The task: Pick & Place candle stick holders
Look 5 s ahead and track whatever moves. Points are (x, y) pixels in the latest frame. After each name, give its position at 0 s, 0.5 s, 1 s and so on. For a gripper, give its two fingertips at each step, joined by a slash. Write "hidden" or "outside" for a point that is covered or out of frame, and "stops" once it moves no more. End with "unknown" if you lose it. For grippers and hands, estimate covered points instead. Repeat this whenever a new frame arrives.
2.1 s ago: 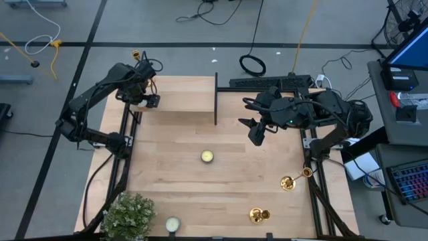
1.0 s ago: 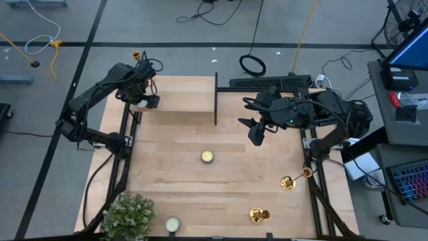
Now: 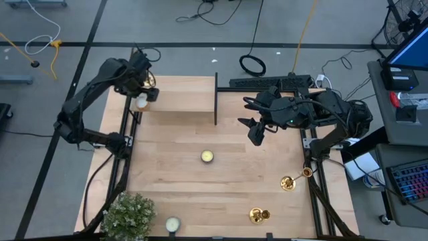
robot's left gripper: (136, 96)/(152, 100) (143, 91)/(158, 96) (149, 113)/(158, 119) (137, 130)/(147, 136) (159, 136)/(160, 136) (167, 137)/(167, 137) (151, 131)/(151, 131) (143, 120)/(143, 120) (146, 114)/(146, 114) (143, 112)/(143, 112) (141, 110)/(141, 110)
robot's right gripper: (239, 119)/(245, 108) (239, 119)/(245, 108) (239, 119)/(245, 108) (237, 122)/(243, 110) (233, 129)/(238, 117) (223, 128)/(226, 117) (220, 124)/(222, 114) (208, 140)/(211, 130) stops

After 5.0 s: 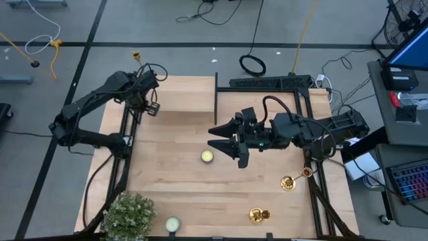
robot's left gripper: (141, 110)/(141, 110) (143, 114)/(143, 114) (164, 117)/(164, 117) (175, 133)/(175, 133) (168, 162)/(168, 162) (186, 157)/(186, 157) (182, 152)/(182, 152) (180, 152)/(180, 152) stops
robot's right gripper: (209, 142)/(209, 132) (209, 141)/(209, 131) (209, 140)/(209, 130) (209, 139)/(209, 128) (209, 145)/(209, 133) (214, 147)/(217, 136) (217, 135)/(221, 125) (224, 121)/(231, 113) (260, 119)/(270, 116) (270, 124)/(276, 122) (278, 133)/(284, 130)

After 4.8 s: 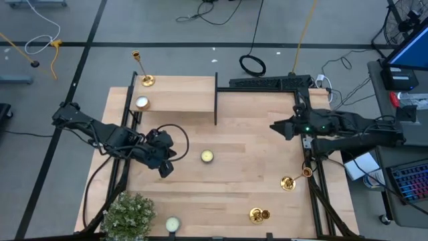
robot's left gripper: (177, 154)/(177, 154) (177, 153)/(177, 154) (177, 154)/(177, 154) (156, 137)/(156, 137) (148, 123)/(148, 123) (153, 131)/(153, 131) (155, 137)/(155, 137) (155, 140)/(155, 140) stops
robot's right gripper: (270, 126)/(274, 123) (287, 132)/(294, 133) (300, 157)/(309, 159) (298, 148)/(306, 148) (304, 147)/(313, 145) (301, 161)/(309, 162) (305, 169)/(315, 171) (294, 182)/(305, 183) (294, 188)/(301, 188) (291, 188)/(295, 188) (290, 188)/(291, 188)

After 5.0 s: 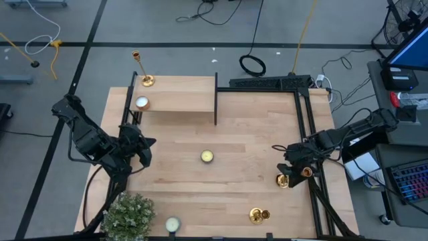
tall gold candlestick holder: (294, 177) (283, 170) (269, 160) (258, 154) (251, 147) (253, 140) (255, 138) (256, 139) stops
robot's left gripper: (157, 140)/(157, 140) (158, 138)/(158, 138) (180, 144)/(180, 144) (214, 141)/(214, 141) (239, 143)/(237, 150) (239, 137)/(237, 149) (243, 136)/(241, 148) (247, 130)/(245, 140) (249, 133)/(247, 142) (253, 136)/(251, 144) (248, 129)/(247, 136)
robot's right gripper: (290, 188)/(291, 188) (278, 183)/(279, 183) (259, 166)/(259, 167) (249, 161)/(250, 162) (243, 153)/(243, 154) (243, 153)/(243, 153) (242, 151)/(242, 151) (243, 153)/(243, 153) (243, 151)/(243, 151) stops

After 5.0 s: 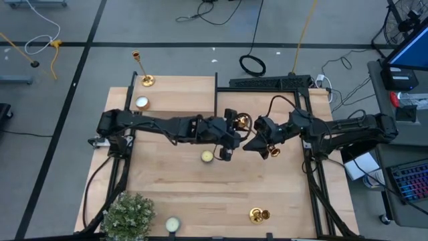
tall gold candlestick holder: (257, 136) (258, 137) (258, 136) (258, 135) (257, 133) (253, 135) (236, 138) (221, 107) (207, 77) (177, 73) (174, 67)
robot's left gripper: (248, 129)/(247, 136) (252, 123)/(251, 131) (255, 129)/(254, 136) (256, 130)/(256, 131) (251, 134)/(251, 135) (244, 138)/(244, 139) (233, 131)/(233, 132) (230, 131)/(230, 132) (208, 82)/(209, 82) (188, 82)/(189, 82) (183, 75)/(184, 75)
robot's right gripper: (243, 149)/(243, 149) (244, 150)/(244, 150) (244, 149)/(244, 149) (244, 149)/(244, 149) (246, 139)/(244, 142) (243, 137)/(238, 144) (236, 137)/(233, 146) (237, 137)/(235, 146) (240, 117)/(235, 120) (265, 111)/(255, 108) (263, 117)/(256, 110)

